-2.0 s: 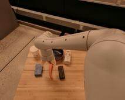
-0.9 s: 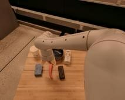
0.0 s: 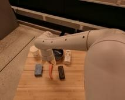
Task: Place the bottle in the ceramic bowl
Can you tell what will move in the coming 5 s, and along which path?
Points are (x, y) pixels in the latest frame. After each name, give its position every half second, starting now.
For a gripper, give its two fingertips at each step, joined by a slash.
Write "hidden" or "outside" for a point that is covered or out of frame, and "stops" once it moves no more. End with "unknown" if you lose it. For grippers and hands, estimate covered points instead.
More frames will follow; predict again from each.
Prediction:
robot's right gripper: (44, 66)/(56, 65) (46, 60)/(58, 60) (55, 54)/(66, 56) (64, 53)/(75, 56) (65, 52)/(76, 56) (76, 45)/(87, 50) (73, 39)/(84, 41) (70, 40)/(81, 42) (68, 41)/(79, 41) (65, 43)/(75, 44) (67, 45)/(77, 46)

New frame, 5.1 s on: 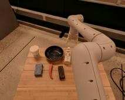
small clear plastic bottle: (68, 56) (68, 56) (68, 56) (68, 56) (68, 56) (68, 56) hidden (68, 56) (68, 56) (68, 56) (70, 52)
robot's right gripper: (67, 45)/(77, 46) (64, 47)/(74, 47) (64, 49)/(73, 49) (65, 50)/(74, 51) (66, 49)/(75, 50) (65, 47)/(74, 47) (63, 46)/(72, 47) (65, 48)/(74, 50) (64, 50)/(72, 52) (67, 52)/(69, 52) (70, 49)/(71, 49)

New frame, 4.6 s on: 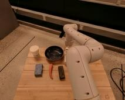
small clear plastic bottle: (68, 56) (70, 51) (74, 46) (82, 45) (79, 46) (72, 46) (61, 41) (62, 39) (66, 39) (70, 38) (69, 39)
robot's right gripper: (68, 52)/(68, 52) (71, 47)/(72, 47) (75, 39)/(76, 39) (81, 36)/(82, 36) (83, 39)/(84, 39) (71, 38)/(72, 38) (61, 34)/(62, 34) (65, 33)/(66, 33) (76, 35)/(76, 35) (71, 33)/(72, 33) (68, 34)/(68, 34)

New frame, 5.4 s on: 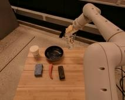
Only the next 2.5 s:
small clear plastic bottle: (70, 39) (72, 34) (73, 34) (73, 37) (71, 47) hidden
robot's right gripper: (69, 34)/(69, 34) (72, 28)/(72, 28) (74, 19)/(75, 19) (74, 31)/(75, 32) (73, 41)/(73, 41) (69, 39)/(70, 39)

